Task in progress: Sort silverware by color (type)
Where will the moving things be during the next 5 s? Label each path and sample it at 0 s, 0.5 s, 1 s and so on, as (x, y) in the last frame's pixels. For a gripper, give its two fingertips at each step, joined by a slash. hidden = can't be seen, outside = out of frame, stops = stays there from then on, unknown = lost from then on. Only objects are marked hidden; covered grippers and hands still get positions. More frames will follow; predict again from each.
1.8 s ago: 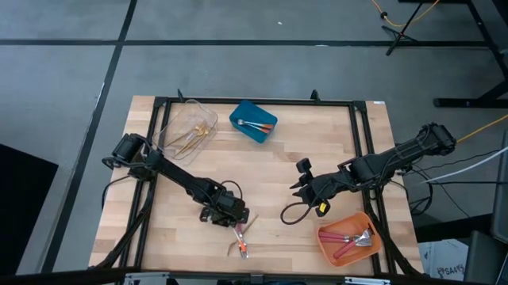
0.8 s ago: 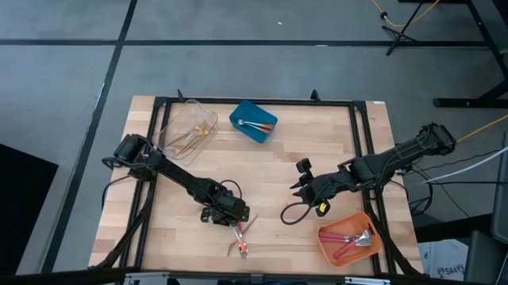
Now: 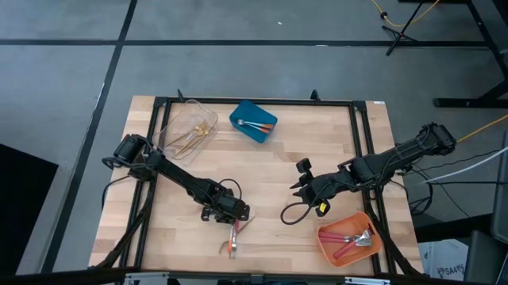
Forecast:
orange-handled fork: (233, 230) (233, 229) (237, 213) (253, 180) (260, 164) (265, 153) (269, 147) (268, 146) (268, 145) (268, 143) (270, 136)
robot's left gripper: (233, 222)/(234, 222) (234, 221)/(234, 221) (239, 207)/(239, 207) (254, 174)/(254, 174) (273, 149)/(273, 149) (276, 136)/(276, 136) (278, 135)/(279, 135) (279, 137)/(279, 138) (279, 137)/(279, 138) (278, 137)/(280, 138) (271, 139)/(273, 142)
robot's right gripper: (293, 193)/(291, 188) (293, 193)/(291, 188) (293, 193)/(291, 188) (282, 184)/(282, 178) (275, 156)/(277, 151) (280, 146)/(282, 142) (279, 146)/(281, 142) (277, 146)/(278, 142) stops

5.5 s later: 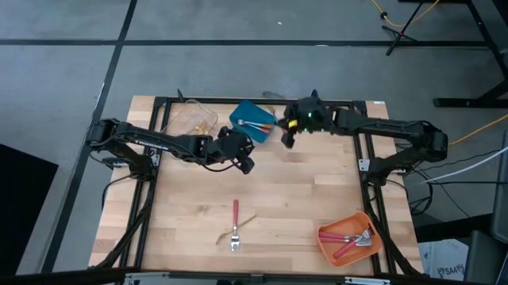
orange-handled fork: (276, 112) (269, 100) (259, 112) (258, 116) (257, 120) (256, 123) stops
robot's left gripper: (252, 144)/(254, 147) (251, 144)/(254, 147) (250, 145)/(253, 148) (250, 145)/(253, 148) (250, 145)/(253, 148) (250, 145)/(253, 148) (250, 145)/(253, 148) (250, 145)/(253, 148) (251, 149)/(254, 152) (249, 172)/(251, 175) (238, 194)/(240, 197)
robot's right gripper: (275, 125)/(275, 125) (268, 104)/(268, 104) (255, 111)/(255, 111) (255, 118)/(255, 118) (257, 121)/(257, 121) (259, 122)/(259, 122) (259, 122)/(259, 122) stops

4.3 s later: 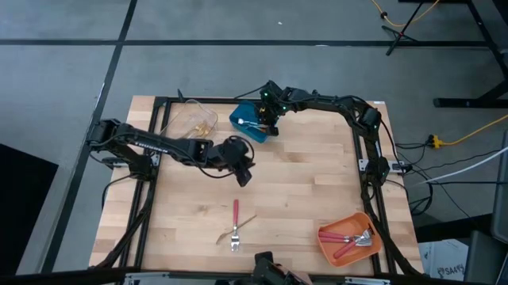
robot's left gripper: (253, 160)/(255, 163) (241, 186)/(243, 188) (236, 203)/(238, 205) (231, 218)/(234, 220) (232, 226)/(235, 227) stops
robot's right gripper: (259, 123)/(258, 121) (259, 124)/(259, 121) (260, 123)/(259, 121) (274, 130)/(274, 127) stops

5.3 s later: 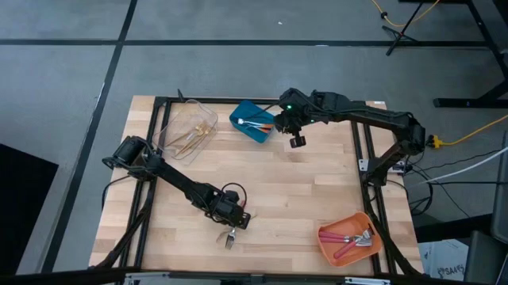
pink-handled fork: (237, 224) (242, 219) (258, 199) (266, 179) (274, 160) (282, 140) stops
robot's left gripper: (236, 222)/(237, 222) (243, 216)/(245, 217) (258, 197)/(259, 198) (278, 162)/(279, 163) (282, 146)/(283, 147) (283, 137)/(284, 139) stops
robot's right gripper: (279, 127)/(279, 124) (290, 118)/(290, 115) (300, 110)/(300, 106) (320, 113)/(321, 110) (306, 128)/(307, 126) (290, 144)/(290, 142) (287, 144)/(287, 141) (281, 143)/(281, 141) stops

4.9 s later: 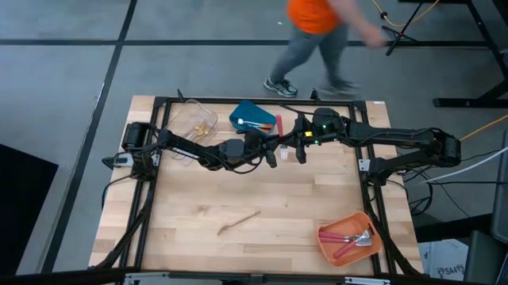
pink-handled fork: (282, 138) (281, 139) (281, 139) (291, 132) (298, 155) (312, 183) (338, 217) (343, 233) stops
robot's left gripper: (282, 136)/(283, 138) (282, 137)/(283, 138) (281, 136)/(285, 140) (282, 141)/(285, 145) (281, 146)/(284, 150) (280, 148)/(283, 152) stops
robot's right gripper: (278, 141)/(278, 141) (278, 141)/(278, 141) (278, 140)/(278, 140) (288, 135)/(288, 135) (297, 148)/(297, 148) (308, 189)/(308, 189) (336, 224)/(336, 224) (348, 234)/(348, 234) stops

